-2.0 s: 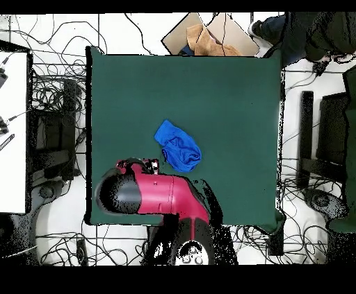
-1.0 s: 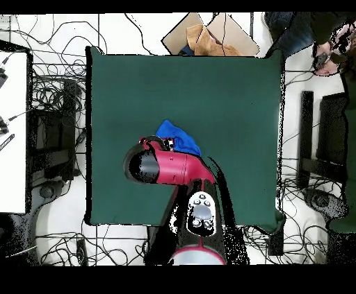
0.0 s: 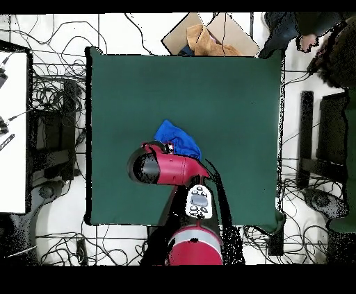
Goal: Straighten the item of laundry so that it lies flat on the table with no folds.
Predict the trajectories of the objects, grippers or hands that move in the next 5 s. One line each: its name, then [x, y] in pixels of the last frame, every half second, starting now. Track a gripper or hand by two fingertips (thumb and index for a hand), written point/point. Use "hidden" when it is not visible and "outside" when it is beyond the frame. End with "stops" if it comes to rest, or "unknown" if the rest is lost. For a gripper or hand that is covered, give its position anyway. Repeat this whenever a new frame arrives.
blue T-shirt: [179, 147] [179, 147] [179, 147] [179, 147] [179, 147] [179, 147] [179, 147] [179, 150] [175, 165] [169, 168] [168, 168]
human hand on the left: [315, 43]/[306, 51] [282, 25]/[275, 32] [282, 39]/[278, 49] [289, 58]/[288, 70] [290, 62]/[289, 74] [292, 60]/[290, 72] [289, 62]/[286, 74] [300, 49]/[294, 59] outside outside outside
human hand on the right: [316, 64]/[311, 70] [316, 47]/[312, 53] [318, 30]/[315, 35] outside [350, 47]/[353, 58] [308, 24]/[308, 31] outside outside outside outside outside
gripper: [158, 145]/[167, 144] [158, 146]/[168, 145] [161, 145]/[171, 144] [162, 143]/[172, 143] [165, 147]/[175, 146] [169, 156]/[179, 157] [175, 157]/[175, 157] [172, 163]/[172, 163] [161, 180]/[161, 180] [148, 181]/[148, 181] [147, 179]/[147, 179]

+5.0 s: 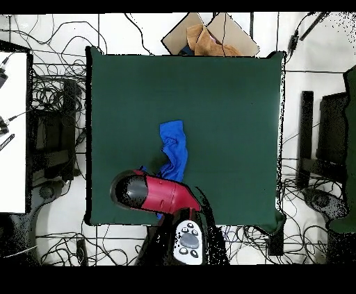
blue T-shirt: [168, 168] [169, 168] [169, 168] [169, 168] [168, 168] [167, 168] [166, 168] [164, 168] [161, 168] [157, 168] [153, 168]
gripper: [147, 179]/[147, 179] [151, 175]/[151, 175] [149, 175]/[149, 175] [148, 175]/[148, 175] [144, 175]/[144, 175] [143, 175]/[143, 175] [141, 176]/[141, 176] [135, 174]/[135, 174] [130, 171]/[130, 171] [124, 171]/[124, 171] [114, 173]/[114, 173]

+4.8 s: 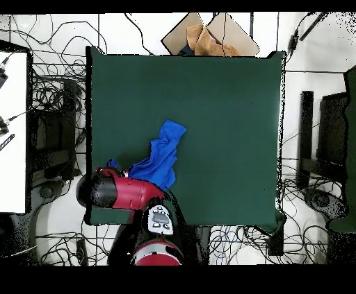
blue T-shirt: [154, 168] [151, 168] [154, 167] [155, 166] [154, 168] [149, 171] [152, 170] [155, 171] [156, 171] [162, 170] [167, 169]
gripper: [116, 172]/[116, 172] [112, 178]/[112, 178] [121, 176]/[121, 176] [133, 179]/[133, 179] [131, 184]/[131, 184] [121, 191]/[121, 191] [135, 189]/[135, 189] [142, 192]/[142, 192] [149, 190]/[149, 190] [165, 185]/[165, 185] [177, 184]/[177, 184]

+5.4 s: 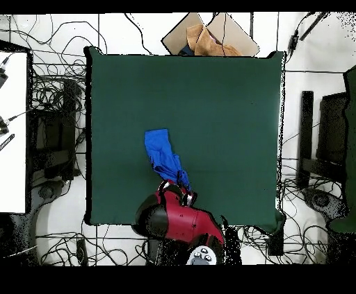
blue T-shirt: [170, 169] [175, 166] [178, 161] [177, 159] [172, 164] [158, 171] [133, 173] [108, 173] [110, 179] [148, 177] [165, 183]
gripper: [185, 184]/[185, 184] [191, 174]/[191, 174] [194, 160]/[194, 160] [191, 157]/[191, 157] [180, 167]/[180, 167] [147, 179]/[147, 179] [112, 179]/[112, 179] [88, 184]/[88, 184] [103, 189]/[103, 189] [149, 185]/[149, 185] [189, 188]/[189, 188]

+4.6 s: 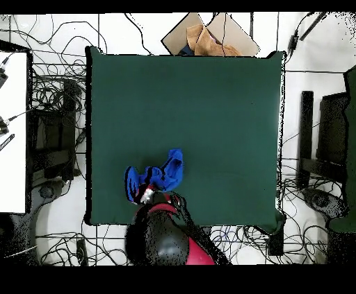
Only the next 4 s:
blue T-shirt: [157, 176] [167, 185] [167, 186] [166, 185] [168, 185] [169, 185] [171, 187] [173, 188] [185, 190]
gripper: [160, 184]/[160, 184] [188, 190]/[188, 190] [159, 205]/[159, 205] [161, 200]/[161, 200] [190, 180]/[190, 180] [197, 181]/[197, 181] [201, 186]/[201, 186] [208, 194]/[208, 194] [225, 191]/[225, 191]

